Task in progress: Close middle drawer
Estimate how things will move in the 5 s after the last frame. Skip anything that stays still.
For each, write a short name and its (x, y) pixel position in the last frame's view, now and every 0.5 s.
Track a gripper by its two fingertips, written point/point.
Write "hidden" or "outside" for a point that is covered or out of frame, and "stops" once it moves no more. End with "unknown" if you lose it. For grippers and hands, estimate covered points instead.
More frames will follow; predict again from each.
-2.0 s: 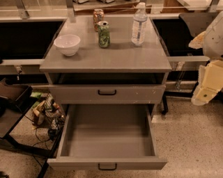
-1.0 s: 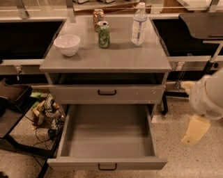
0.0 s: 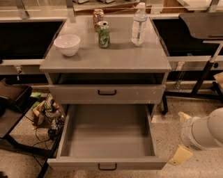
gray drawer with black handle: (107, 136) (107, 136) (107, 136) (107, 136) (107, 136) (107, 136) (107, 136) (107, 136) (107, 136) (108, 135) (108, 132)
robot gripper: (179, 113)/(170, 163) (176, 121)/(167, 168) (172, 142)/(162, 177) (161, 159)/(158, 173) (155, 165)/(154, 170) (152, 166)/(151, 169) (149, 169)/(148, 172) (145, 172)/(144, 176) (138, 172)/(137, 176) (132, 169)/(131, 172) (125, 163)/(124, 167)

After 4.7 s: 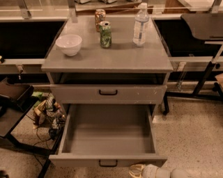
gray drawer with black handle: (108, 134) (108, 130) (108, 126) (108, 123) (108, 119) (108, 117) (108, 115) (108, 112) (108, 111) stops
robot gripper: (130, 168)/(129, 171) (123, 161)/(122, 165) (120, 155)/(119, 159) (118, 150)/(117, 154) (118, 147)/(118, 150) (118, 142)/(118, 145) (120, 137)/(119, 139) (122, 130)/(121, 133) (123, 127)/(122, 129) (124, 125)/(123, 128) (124, 124)/(124, 126)

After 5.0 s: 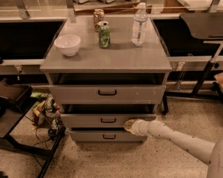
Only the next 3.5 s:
robot gripper: (124, 124)/(124, 126) (125, 123)/(123, 132) (126, 121)/(122, 137) (125, 123)/(123, 131) (128, 122)/(126, 127) (131, 120)/(129, 123) (132, 121)/(131, 123) (141, 129)/(140, 131)

